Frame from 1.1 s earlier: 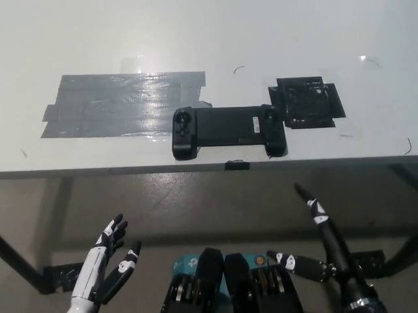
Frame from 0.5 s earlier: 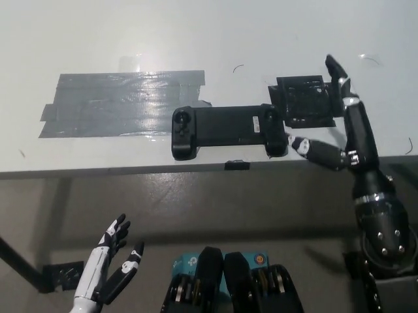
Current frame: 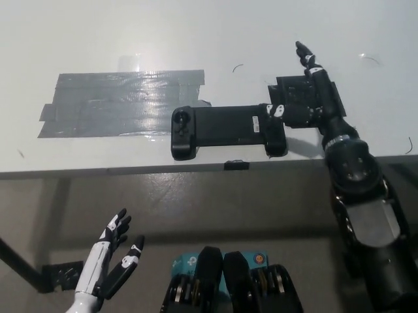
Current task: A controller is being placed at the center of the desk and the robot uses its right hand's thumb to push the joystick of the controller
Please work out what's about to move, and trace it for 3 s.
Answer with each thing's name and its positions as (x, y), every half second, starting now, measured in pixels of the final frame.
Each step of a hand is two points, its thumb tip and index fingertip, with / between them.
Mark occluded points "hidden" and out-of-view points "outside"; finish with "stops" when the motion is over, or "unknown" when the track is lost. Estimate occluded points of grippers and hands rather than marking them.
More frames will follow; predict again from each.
left white robot hand: (142, 236)/(125, 209) (142, 232)/(125, 205) (142, 229)/(125, 202) (141, 226)/(124, 200) (142, 224)/(124, 198) stops
right black robot hand: (260, 107)/(297, 42) (256, 113)/(293, 62) (258, 112)/(295, 72) (270, 99)/(299, 67) (279, 83)/(304, 50) (281, 95)/(316, 45) (280, 132)/(325, 63)

